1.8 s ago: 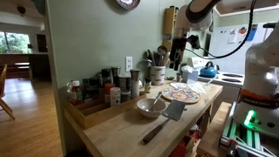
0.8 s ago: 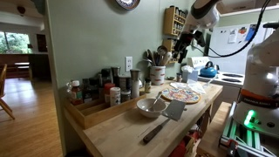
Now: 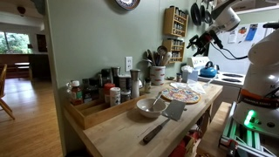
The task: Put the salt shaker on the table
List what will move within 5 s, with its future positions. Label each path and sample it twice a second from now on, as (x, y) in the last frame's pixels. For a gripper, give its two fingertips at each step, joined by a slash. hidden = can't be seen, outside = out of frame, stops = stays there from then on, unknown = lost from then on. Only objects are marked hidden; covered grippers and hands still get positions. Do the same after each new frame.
gripper: (193, 57)/(187, 49) (192, 56)/(186, 48) (185, 47)/(179, 38) (181, 44)/(178, 36) (177, 43)/(174, 35) (176, 45)/(173, 37) (176, 46)/(172, 38) (176, 46)/(172, 39) (175, 46)/(171, 39) (176, 46)/(172, 39) (178, 46)/(173, 39)

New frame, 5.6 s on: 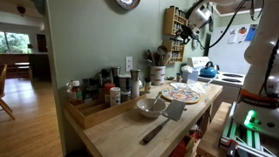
gripper: (180, 46)/(174, 40) (181, 46)/(175, 40) (182, 42)/(176, 36) (182, 39)/(175, 35) (180, 39)/(173, 36) (180, 39)/(173, 36) (177, 40)/(170, 37) (177, 41)/(170, 38) (177, 40)/(169, 38) (174, 40)/(170, 39) (174, 40)/(170, 39)

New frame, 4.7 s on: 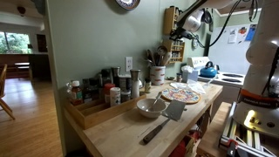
glass salt shaker with black cap: (172, 44) (171, 43) (171, 41) (172, 39) (172, 39) (173, 38) (174, 38) (176, 38) (176, 38) (177, 39) (178, 41)
gripper: (174, 40)/(170, 39) (174, 40)/(170, 39) (175, 39)/(171, 37) (177, 37)/(174, 35) (178, 37)/(175, 34) (179, 37)/(176, 34) (180, 36)/(177, 33) (181, 36)/(178, 33) (181, 37)/(178, 33) (183, 37)/(180, 33) (183, 39)/(180, 35)

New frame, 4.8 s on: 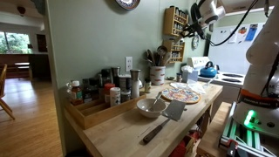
glass salt shaker with black cap: (178, 40) (178, 43) (179, 48) (180, 54) (180, 59) (179, 63) (178, 68) (171, 70) (171, 73) (170, 76) (168, 78)
gripper: (183, 37)/(180, 34) (183, 41)/(180, 38) (183, 47)/(179, 44) (182, 53)/(179, 51) (183, 55)/(179, 54) (182, 59)/(179, 57) (180, 64)/(177, 63) (174, 65)/(171, 65) (174, 69)/(171, 69) (172, 70)/(170, 71) (170, 74)/(168, 74)

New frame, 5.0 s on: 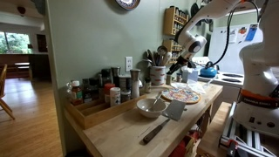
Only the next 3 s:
gripper: (170, 74)/(168, 74) (168, 77)/(166, 77) (169, 77)/(165, 78) (173, 80)/(170, 81) (181, 81)/(177, 81) (187, 75)/(182, 74) (196, 61)/(189, 61)

